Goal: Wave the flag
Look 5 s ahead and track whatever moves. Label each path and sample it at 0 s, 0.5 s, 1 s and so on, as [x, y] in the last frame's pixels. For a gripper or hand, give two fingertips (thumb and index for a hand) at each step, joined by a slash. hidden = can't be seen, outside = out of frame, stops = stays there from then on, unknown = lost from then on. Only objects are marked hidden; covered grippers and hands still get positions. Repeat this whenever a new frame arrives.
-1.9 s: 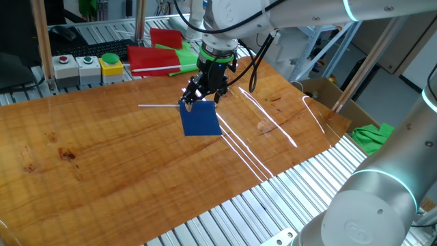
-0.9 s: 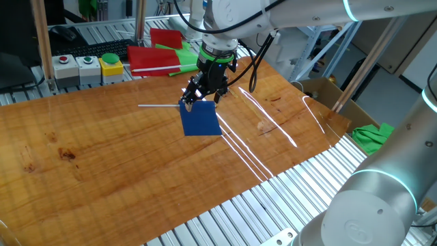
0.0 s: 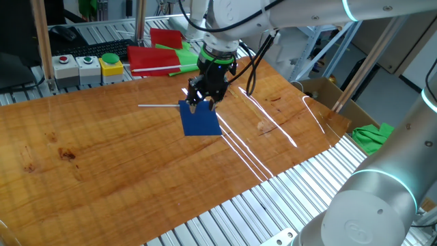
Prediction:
gripper: [193, 112]/[210, 110] [196, 115]/[200, 115] [193, 120]/[193, 120] [187, 124]/[187, 124] [179, 124]/[179, 124] [172, 120]/[172, 120] stops

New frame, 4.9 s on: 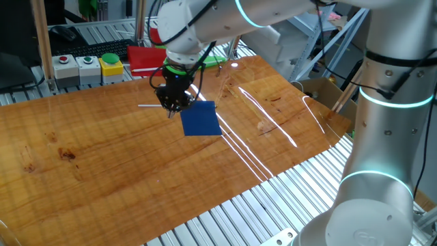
gripper: [171, 118]/[171, 118] [169, 117]/[169, 117] [161, 115]/[161, 115] [155, 113]/[155, 113] [153, 111]/[153, 111] [152, 106]/[152, 107] [149, 98]/[149, 102] [149, 101]/[150, 105] [148, 101]/[149, 107] [149, 104]/[151, 111] [150, 106]/[151, 110]

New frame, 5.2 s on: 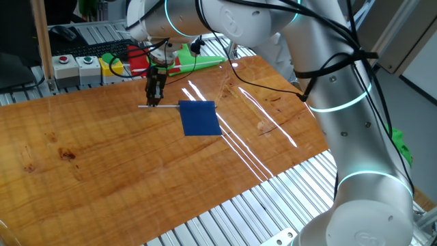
blue flag on white stick: [195, 117] [195, 117] [195, 117] [195, 117] [195, 117] [195, 117] [195, 117] [195, 117] [194, 115] [192, 107] [190, 93]
gripper: [150, 106]/[150, 110] [150, 106]/[150, 110] [150, 106]/[150, 110] [150, 106]/[150, 109] [144, 94]/[144, 95] [143, 97]/[143, 97] [142, 100]/[145, 105] [143, 103]/[146, 108] [145, 104]/[147, 108] [146, 106]/[146, 107] [145, 103]/[145, 104]

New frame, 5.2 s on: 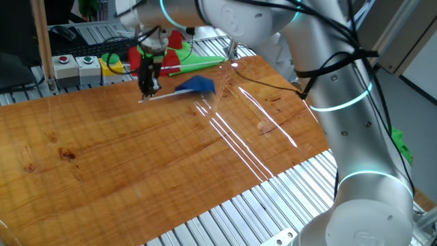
blue flag on white stick: [189, 87] [181, 81] [168, 78] [160, 77] [160, 72] [160, 67] [157, 64] [155, 63] [153, 66] [148, 74] [145, 82]
gripper: [146, 100]/[146, 101] [149, 93]/[150, 93] [155, 88]/[156, 89] [163, 85]/[164, 85] [175, 83]/[176, 83] [185, 80]/[186, 80] [186, 75]/[187, 75] [187, 72]/[188, 72] [179, 81]/[180, 81] [165, 87]/[166, 87] [156, 94]/[156, 94]

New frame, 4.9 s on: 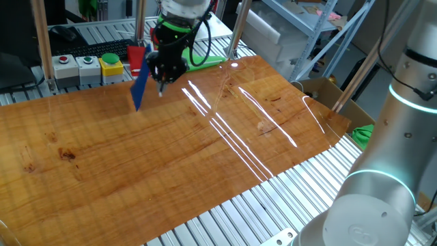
blue flag on white stick: [144, 81] [150, 85] [156, 80] [162, 72] [158, 66] [152, 66] [147, 70] [142, 76] [152, 77] [163, 76] [160, 75]
human hand: outside outside outside outside outside outside outside outside outside [56, 20]/[66, 16] [92, 36]/[103, 37]
gripper: [158, 93]/[158, 93] [153, 95]/[153, 95] [161, 89]/[162, 89] [172, 84]/[172, 84] [179, 82]/[180, 82] [181, 82]/[182, 82] [171, 89]/[172, 88] [162, 95]/[163, 94] [172, 91]/[173, 91] [177, 90]/[178, 89] [180, 95]/[181, 95]

